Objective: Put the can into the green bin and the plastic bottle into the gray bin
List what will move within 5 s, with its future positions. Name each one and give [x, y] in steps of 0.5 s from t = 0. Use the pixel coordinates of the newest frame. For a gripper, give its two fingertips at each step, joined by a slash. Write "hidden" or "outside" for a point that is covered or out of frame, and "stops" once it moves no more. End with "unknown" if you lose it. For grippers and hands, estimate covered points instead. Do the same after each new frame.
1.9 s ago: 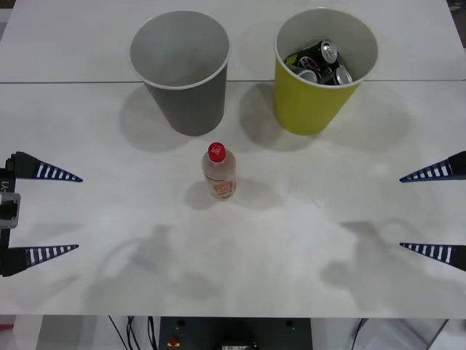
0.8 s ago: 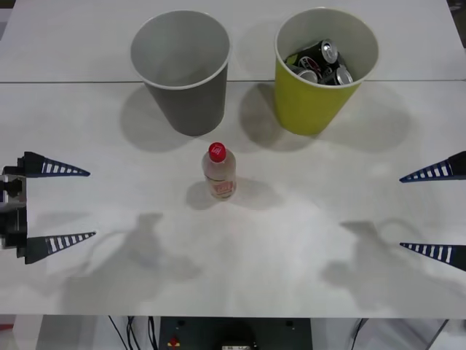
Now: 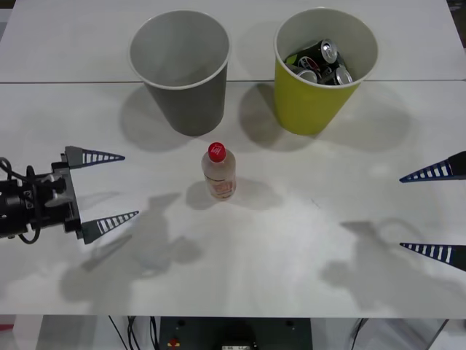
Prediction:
plastic bottle with red cap: [219, 173] [219, 173] [219, 173] [219, 173] [219, 173] [219, 173] [220, 174] [224, 173] [221, 168] [195, 167] [154, 174]
robot's left gripper: [134, 211]/[121, 162] [161, 203]/[145, 155] [188, 202]/[172, 156] [203, 200]/[188, 155] [220, 194]/[204, 150] [239, 189]/[222, 146] [243, 185]/[230, 151] [240, 174]/[236, 164] [240, 169]/[236, 159] [209, 163]/[205, 154] [170, 172]/[164, 163]

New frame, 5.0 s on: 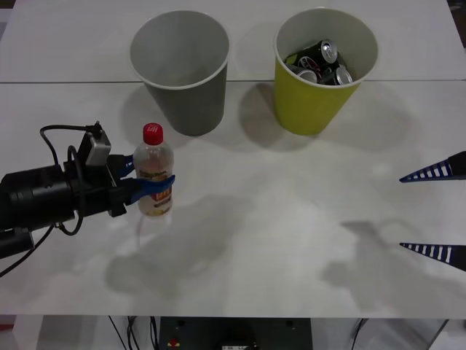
plastic bottle with red cap: [154, 174] [110, 176] [76, 160] [59, 102] [69, 59] [93, 31] [125, 13] [156, 8] [178, 15] [185, 39] [192, 63]
robot's left gripper: [170, 172]/[164, 163] [127, 177]/[121, 169] [96, 162]/[90, 154] [80, 102]/[73, 94] [89, 61]/[83, 52] [114, 38]/[107, 30] [140, 13]/[132, 6] outside [195, 2]/outside [214, 19]/outside [182, 21]/outside

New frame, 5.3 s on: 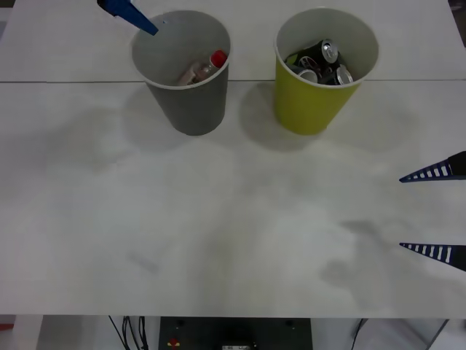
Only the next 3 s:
robot's left gripper: [143, 29]/outside [62, 62]/[47, 20] [35, 115]/[23, 67] [24, 162]/[18, 107] [33, 207]/[32, 148] [56, 224]/[58, 165] [63, 230]/[67, 171]

